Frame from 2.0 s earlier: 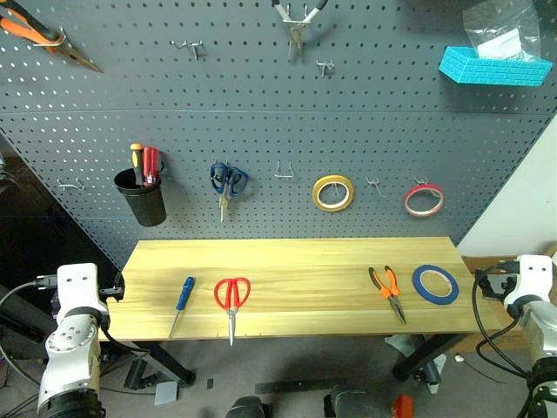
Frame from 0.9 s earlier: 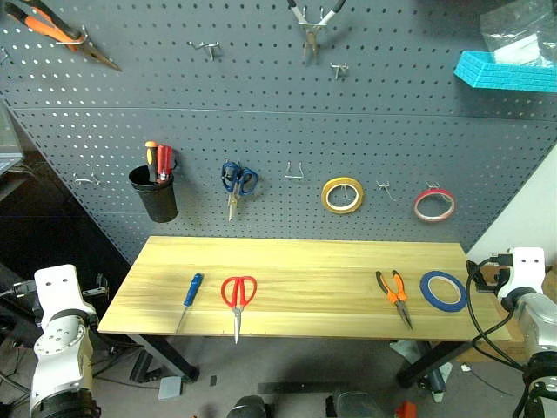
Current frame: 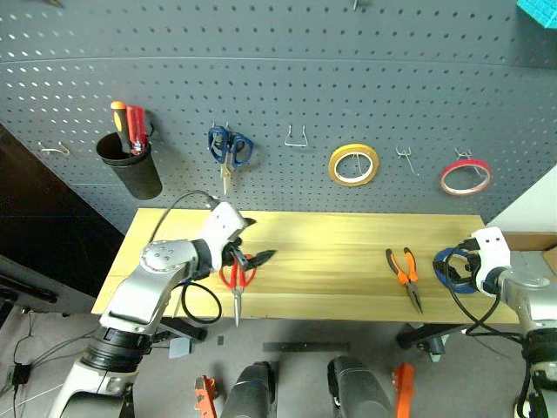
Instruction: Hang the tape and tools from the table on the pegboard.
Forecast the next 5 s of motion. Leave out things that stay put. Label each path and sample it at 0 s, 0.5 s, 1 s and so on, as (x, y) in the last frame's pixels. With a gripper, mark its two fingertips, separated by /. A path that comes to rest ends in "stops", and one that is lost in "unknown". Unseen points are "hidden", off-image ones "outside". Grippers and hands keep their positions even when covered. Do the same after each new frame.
blue tape roll: (458, 270) (457, 260) (459, 264) (479, 252) (433, 170) (420, 163) (402, 155) (398, 153) (393, 155) stops
orange and black pliers: (405, 274) (406, 265) (407, 267) (406, 265) (402, 261) (404, 262) (400, 260) (399, 259) (397, 259) (398, 253) (327, 187)
red-handled scissors: (238, 280) (232, 273) (234, 272) (232, 273) (233, 271) (233, 272) (231, 272) stops
left gripper: (257, 221)/(277, 251) (302, 227)/(315, 264) (304, 232)/(316, 271) (309, 229)/(321, 271) (308, 206)/(321, 249) (313, 201)/(326, 245) (304, 214)/(312, 256) (299, 219)/(306, 260) (296, 219)/(303, 261) (282, 212)/(293, 252) (220, 185)/(246, 217)
right gripper: (434, 265)/(471, 252) (433, 270)/(461, 246) (442, 272)/(459, 246) (467, 263)/(475, 256) (423, 202)/(432, 195) (413, 191)/(421, 185) (383, 237)/(427, 231) (384, 252)/(418, 248) (386, 256)/(404, 253) (389, 249)/(404, 245) (315, 181)/(333, 172)

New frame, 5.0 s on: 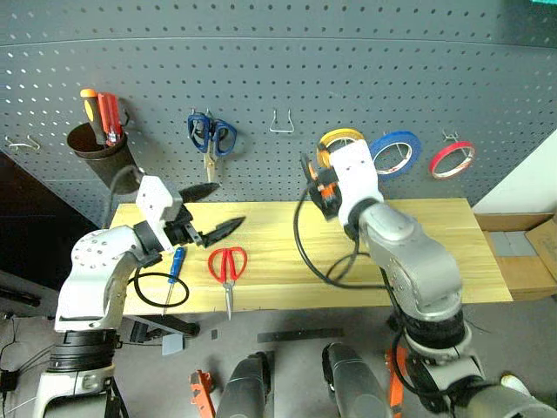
blue tape roll: (393, 155) (392, 158) (395, 161) (395, 164) stops
orange and black pliers: (327, 187) (293, 108) (284, 98) (286, 111) (292, 123) (293, 120) stops
red-handled scissors: (228, 273) (229, 274) (231, 274) (233, 274) (234, 276) (234, 276) (235, 275) (235, 275) (228, 268) (216, 244) (210, 184)
left gripper: (220, 185)/(246, 217) (188, 153)/(224, 181) (196, 140)/(233, 169) (199, 136)/(236, 166) (195, 161)/(232, 184) (195, 221)/(232, 232) (207, 286)/(245, 291) (224, 282)/(245, 286) (222, 278)/(229, 279) (208, 256)/(217, 259) (196, 197)/(210, 203)
right gripper: (315, 181)/(333, 172) (279, 98)/(303, 88) (269, 88)/(292, 79) (270, 103)/(294, 95) (277, 144)/(306, 134) (275, 197)/(306, 182) (265, 249)/(291, 223) (267, 258)/(287, 224) (273, 253)/(293, 217) (283, 239)/(303, 197) (280, 225)/(297, 175)

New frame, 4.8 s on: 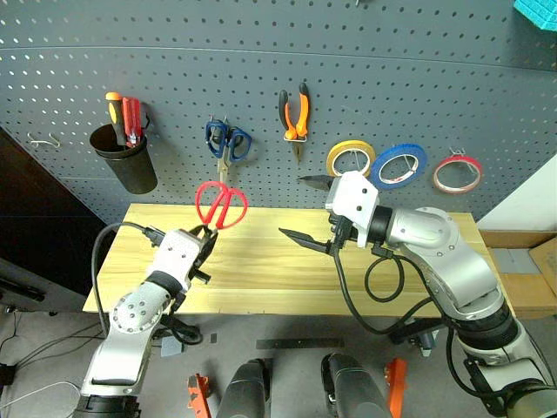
blue tape roll: (398, 166) (398, 166) (397, 165) (397, 165) (397, 165) (399, 159) (399, 154) (400, 155) (402, 159) (399, 167) (395, 168)
orange and black pliers: (295, 118) (295, 118) (293, 118) (293, 118) (292, 117) (290, 109) (288, 104) (289, 105) (294, 109) (296, 118) (293, 120)
red-handled scissors: (218, 214) (199, 139) (223, 157) (218, 154) (221, 153) (217, 146) (213, 142) (214, 141) (220, 143) (224, 151) (222, 152)
blue-handled screwdriver: hidden (183, 273) (181, 273) (181, 273) hidden hidden (174, 270) (167, 250) (143, 163) (80, 65) hidden
left gripper: (204, 226)/(216, 231) (184, 153)/(201, 162) (209, 166)/(221, 177) (206, 166)/(218, 175) (178, 235)/(215, 241) (163, 249)/(199, 252) (159, 257)/(184, 258) (160, 236)/(173, 235) (133, 153)/(150, 150) (56, 45)/(83, 43) (60, 61)/(96, 59)
right gripper: (278, 229)/(297, 179) (281, 219)/(298, 169) (281, 218)/(297, 168) (278, 217)/(294, 168) (272, 236)/(294, 199) (258, 246)/(279, 210) (242, 252)/(264, 214) (227, 250)/(248, 204) (226, 239)/(243, 185) (223, 212)/(240, 158) (222, 205)/(238, 150)

